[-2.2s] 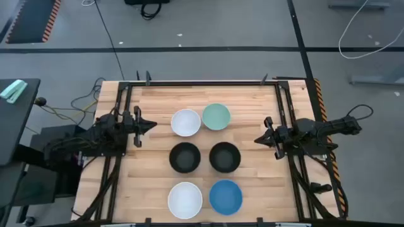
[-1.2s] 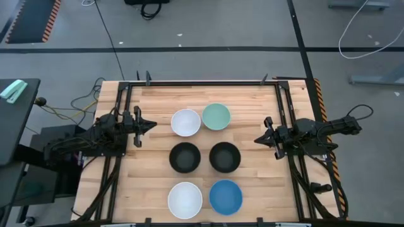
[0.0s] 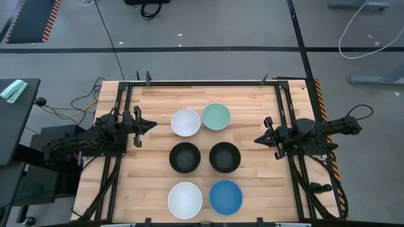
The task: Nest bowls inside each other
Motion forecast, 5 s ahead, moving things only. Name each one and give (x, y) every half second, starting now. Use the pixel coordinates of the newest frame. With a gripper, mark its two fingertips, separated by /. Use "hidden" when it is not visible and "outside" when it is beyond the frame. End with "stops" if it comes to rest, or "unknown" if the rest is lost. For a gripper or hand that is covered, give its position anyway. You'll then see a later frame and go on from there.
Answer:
robot's right gripper: (254, 142)/(254, 141) (254, 142)/(254, 141) (254, 142)/(254, 141) (256, 134)/(256, 133) (255, 117)/(255, 117) (245, 111)/(245, 110) (234, 105)/(235, 104) (231, 109)/(234, 106) (229, 114)/(232, 111) (226, 112)/(229, 110) (224, 112)/(227, 110)

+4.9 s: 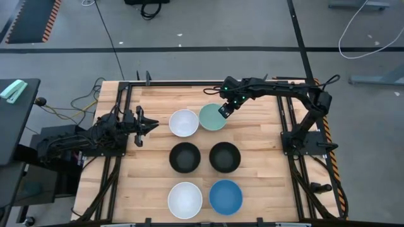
green bowl: (213, 117) (213, 117) (214, 117) (216, 118) (217, 118) (213, 112) (205, 107) (199, 110) (194, 114) (190, 117) (192, 121)
robot's right gripper: (224, 112)/(227, 110) (224, 113)/(227, 110) (224, 115)/(226, 113) (225, 114)/(227, 113) (226, 114)/(226, 113) (221, 104)/(221, 104) (211, 98)/(212, 98) (209, 102)/(209, 102) (203, 106)/(203, 106) (193, 109)/(193, 109) (197, 113)/(197, 113)

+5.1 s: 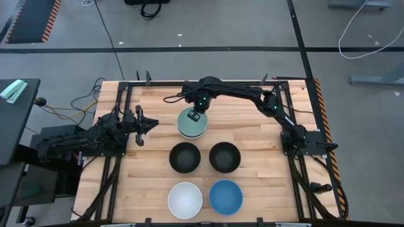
green bowl: (192, 122) (198, 112) stops
small white bowl: (192, 125) (198, 115) stops
robot's right gripper: (199, 112)/(200, 112) (206, 102)/(206, 102) (204, 100)/(204, 100) (202, 103)/(202, 103) (202, 105)/(202, 105) (202, 105)/(203, 103) (202, 102)/(204, 100) (203, 99)/(205, 97) (204, 98)/(204, 98) (208, 114)/(209, 114) (213, 126)/(213, 125)

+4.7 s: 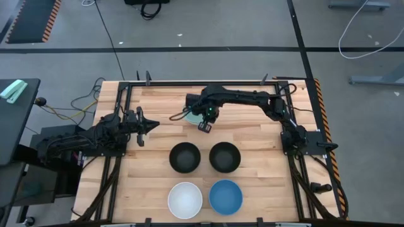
black bowl: (225, 157) (225, 157) (225, 157) (225, 157) (225, 157) (225, 157) (225, 157) (225, 156) (223, 152) (217, 143) (214, 119)
robot's right gripper: (211, 121)/(211, 120) (215, 129)/(216, 128) (235, 146)/(237, 144) (237, 153)/(240, 149) (236, 150)/(239, 147) (236, 152)/(239, 148) (235, 154)/(238, 150) (235, 148)/(237, 146) (232, 143)/(232, 143) (224, 133)/(224, 133) (223, 110)/(223, 110)

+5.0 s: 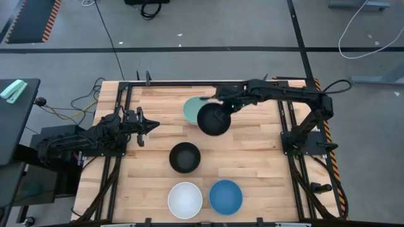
green bowl: (197, 110) (197, 110) (197, 110) (197, 110) (197, 110) (201, 113) stops
small white bowl: (197, 112) (197, 112) (197, 112) (197, 112) (197, 112) (201, 115) stops
black bowl: (214, 119) (215, 104) (209, 105) (203, 105) (198, 106) (202, 110) stops
robot's left gripper: (160, 123)/(160, 124) (159, 120)/(160, 121) (160, 117)/(160, 117) (160, 112)/(160, 112) (163, 112)/(163, 112) (166, 111)/(167, 111) stops
robot's right gripper: (223, 110)/(223, 110) (224, 98)/(224, 97) (213, 93)/(213, 93) (206, 97)/(206, 97) (205, 98)/(205, 98) (209, 101)/(209, 101) (210, 103)/(210, 103) (212, 107)/(212, 107) (210, 106)/(210, 105) stops

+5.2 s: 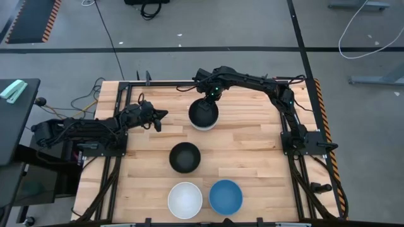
robot's left gripper: (168, 111)/(168, 111) (168, 111)/(168, 112) (168, 111)/(168, 112) (168, 111)/(168, 111) (167, 112)/(168, 113) (167, 112)/(168, 113) (167, 112)/(168, 112) (167, 112)/(168, 112) (167, 112)/(168, 112) (168, 113)/(168, 114) (177, 127)/(177, 128)
robot's right gripper: (208, 104)/(210, 102) (210, 102)/(211, 100) (210, 95)/(211, 93) (208, 96)/(209, 95) (211, 102)/(211, 102) (214, 103)/(214, 103) (202, 99)/(202, 99) (195, 98)/(195, 98) (195, 101)/(195, 101) (196, 102)/(196, 102) (207, 104)/(207, 104)

